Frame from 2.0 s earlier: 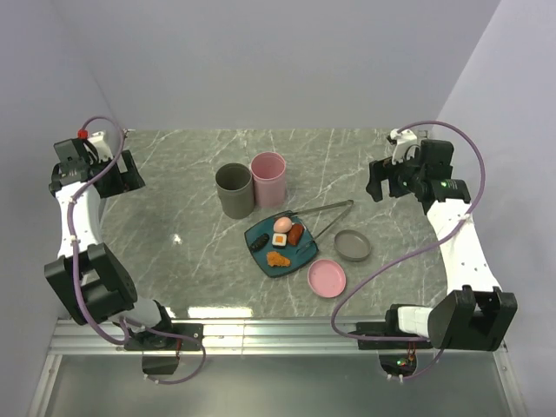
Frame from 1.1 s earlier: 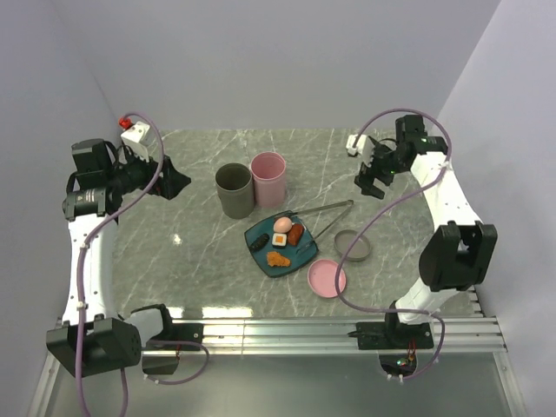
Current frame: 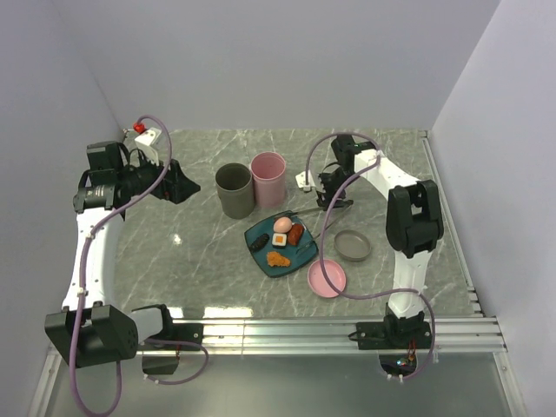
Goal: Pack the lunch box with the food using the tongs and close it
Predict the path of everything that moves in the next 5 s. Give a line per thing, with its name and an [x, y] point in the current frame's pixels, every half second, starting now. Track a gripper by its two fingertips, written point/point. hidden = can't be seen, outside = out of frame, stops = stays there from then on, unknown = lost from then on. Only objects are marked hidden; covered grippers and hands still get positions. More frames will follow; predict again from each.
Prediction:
metal tongs: [315, 220] [315, 220] [316, 221] [315, 203] [303, 185] [277, 151] [265, 152] [254, 154] [246, 147] [246, 139] [245, 138]
robot's left gripper: [178, 176]/[199, 186] [179, 177]/[200, 187] [179, 177]/[200, 187] [181, 178]/[201, 188] [212, 167]/[226, 184] [246, 147]/[253, 155] [251, 137]/[254, 139] [252, 133]/[253, 133] [241, 124]/[241, 124] stops
robot's right gripper: [324, 211]/[318, 195] [321, 216]/[318, 208] [320, 213]/[320, 213] [319, 194]/[319, 194] [308, 184]/[308, 184] [274, 165]/[274, 165] [259, 171]/[259, 171] [252, 176]/[252, 176] [283, 135]/[279, 137] [263, 160]/[254, 163] [266, 153]/[261, 155]

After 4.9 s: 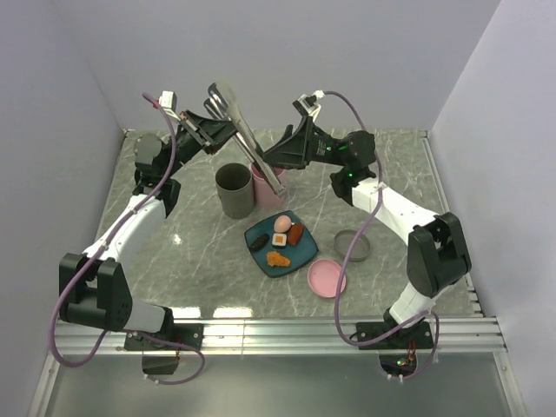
metal tongs: [245, 138] [245, 137] [242, 137] [242, 138] [243, 138] [244, 138] [246, 138] [247, 138] [248, 138] [255, 137] [278, 129]
robot's left gripper: [240, 122]/[240, 122] [240, 121]/[240, 121] [239, 120]/[239, 120] [240, 120]/[240, 120] [241, 119]/[241, 119] [242, 121]/[242, 121] [242, 121]/[242, 121] [242, 121]/[242, 121] [243, 122]/[243, 122] [243, 124]/[243, 121] [238, 135]/[239, 128]
robot's right gripper: [263, 157]/[255, 159] [262, 159]/[261, 161] [261, 165]/[254, 165] [247, 158]/[240, 163] [241, 155]/[235, 160] [241, 148]/[234, 154] [243, 145]/[238, 151] [243, 145]/[239, 150] [247, 145]/[240, 152] [250, 143]/[246, 147] [276, 130]/[273, 133]

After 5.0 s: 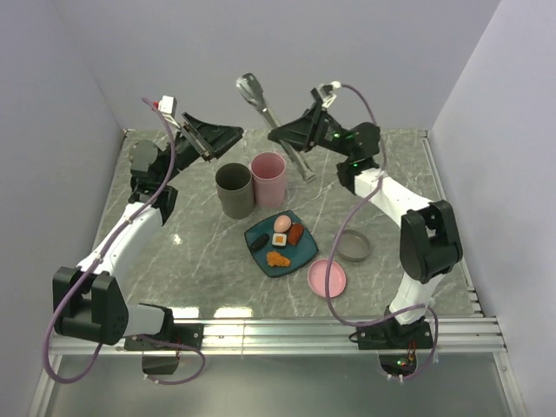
metal tongs: [275, 127] [324, 160] [362, 194] [346, 233] [326, 254] [318, 256] stops
robot's left gripper: [240, 134]/[241, 128] [216, 141]/[232, 144] [200, 157]/[220, 164] [194, 159]/[215, 166] [191, 162]/[212, 169] [191, 161]/[212, 169] [192, 161]/[212, 168] [193, 163]/[213, 170] stops
robot's right gripper: [272, 131]/[269, 135] [333, 150]/[339, 148] [355, 204]/[365, 196] [346, 245]/[352, 231] [324, 268]/[326, 254] [316, 265]/[317, 251] [313, 266]/[315, 253] [317, 266]/[319, 252] stops

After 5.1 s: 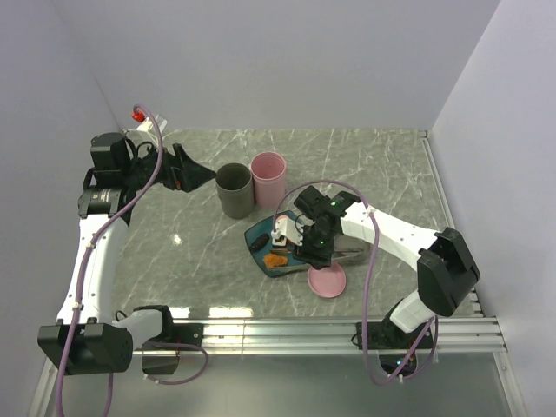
metal tongs: [316, 257] [313, 257] [309, 239] [308, 203] [301, 171] [302, 165] [294, 160] [276, 172] [273, 176] [278, 182] [302, 217]
orange fried chicken piece: [275, 260] [275, 262] [271, 244] [266, 203] [265, 162] [271, 157] [261, 151] [243, 166] [238, 169] hidden hidden
robot's left gripper: [196, 167]/[215, 172] [196, 167]/[215, 173] [193, 165]/[211, 170] [190, 163]/[209, 166] [190, 159]/[209, 163] [191, 159]/[209, 162] [190, 160]/[208, 162] stops
robot's right gripper: [317, 269]/[317, 253] [315, 264]/[315, 254] [308, 252]/[308, 241] [305, 217]/[308, 206] [297, 179]/[302, 170] [298, 172]/[304, 165] [287, 163]/[294, 155] [269, 183]/[274, 175] [266, 183]/[272, 173] [274, 194]/[279, 182] [304, 232]/[302, 217]

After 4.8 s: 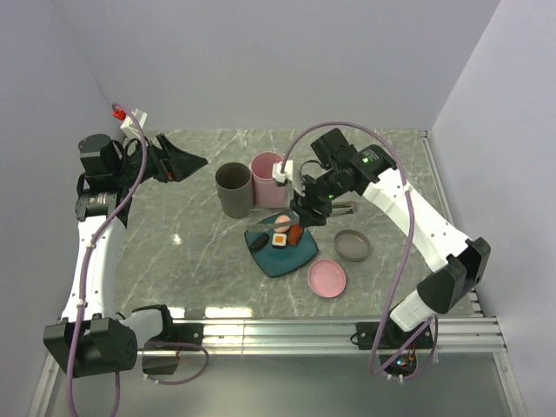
metal tongs: [302, 214] [301, 222] [297, 221] [291, 218] [288, 217] [286, 218] [280, 198] [271, 175] [264, 167] [264, 167] [289, 174]
black sea cucumber piece: [259, 242] [259, 242] [259, 242] [259, 242] [259, 242] [260, 241] [246, 216] [231, 185] [227, 172] [228, 172] hidden
robot's right gripper: [299, 226]/[300, 211] [306, 234]/[300, 219] [304, 231]/[296, 217] [297, 225]/[289, 211] [296, 228]/[287, 216] [293, 226]/[289, 220] [282, 205]/[279, 198] [272, 181]/[270, 174] [263, 173]/[263, 166] [263, 175]/[262, 163] [283, 181]/[285, 168]

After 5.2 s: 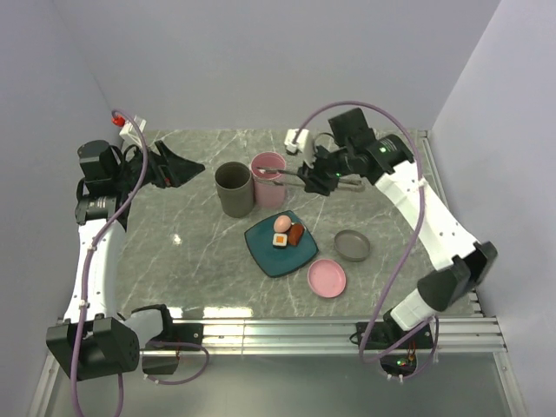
metal tongs: [309, 180] [328, 220] [336, 223] [327, 208] [318, 209] [315, 208] [315, 208] [311, 187] [308, 165] stops
peach-coloured egg: [282, 224] [282, 224] [282, 224] [282, 224] [282, 224] [281, 224] [280, 222] [267, 194] [264, 167] [268, 161] hidden
robot's right gripper: [304, 190]/[308, 178] [325, 235]/[328, 223] [338, 227]/[339, 213] [325, 221]/[324, 205] [320, 222]/[318, 207] [318, 221]/[317, 206] [318, 220]/[317, 209] [312, 204]/[312, 193] [306, 165]/[309, 153] [304, 172]/[308, 157] [315, 193]/[317, 176]

